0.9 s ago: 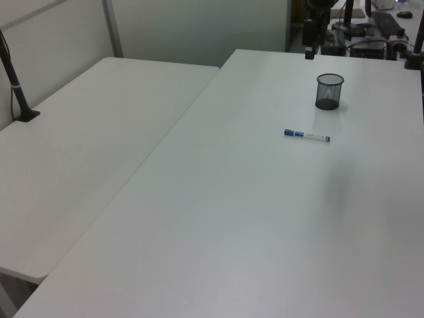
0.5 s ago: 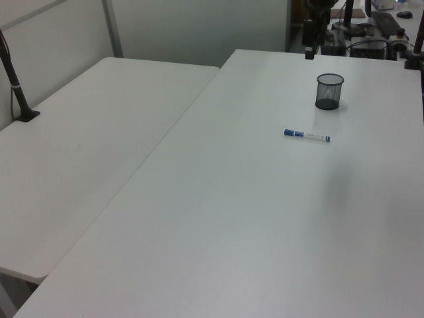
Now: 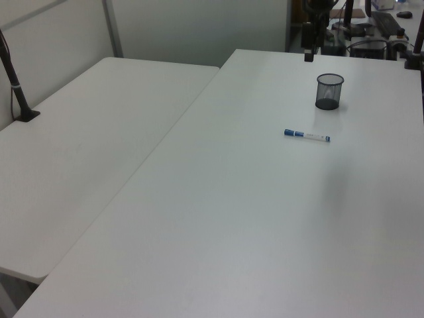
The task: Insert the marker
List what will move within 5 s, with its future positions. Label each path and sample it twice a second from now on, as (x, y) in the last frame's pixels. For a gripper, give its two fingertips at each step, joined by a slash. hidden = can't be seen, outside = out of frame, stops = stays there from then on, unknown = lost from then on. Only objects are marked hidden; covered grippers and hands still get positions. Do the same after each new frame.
blue and white marker: (307, 136) (307, 136) (307, 136) (307, 136) (307, 135) (299, 123) (299, 89) (312, 67) (320, 71) (324, 81) (327, 85)
gripper: (319, 47)/(309, 61) (307, 59)/(295, 72) (297, 90)/(285, 104) (297, 120)/(291, 130) (294, 131)/(291, 136) (290, 129)/(288, 132) (285, 82)/(283, 84) (299, 54)/(297, 56) (309, 63)/(307, 65) (311, 60)/(302, 69) (290, 71)/(280, 85)

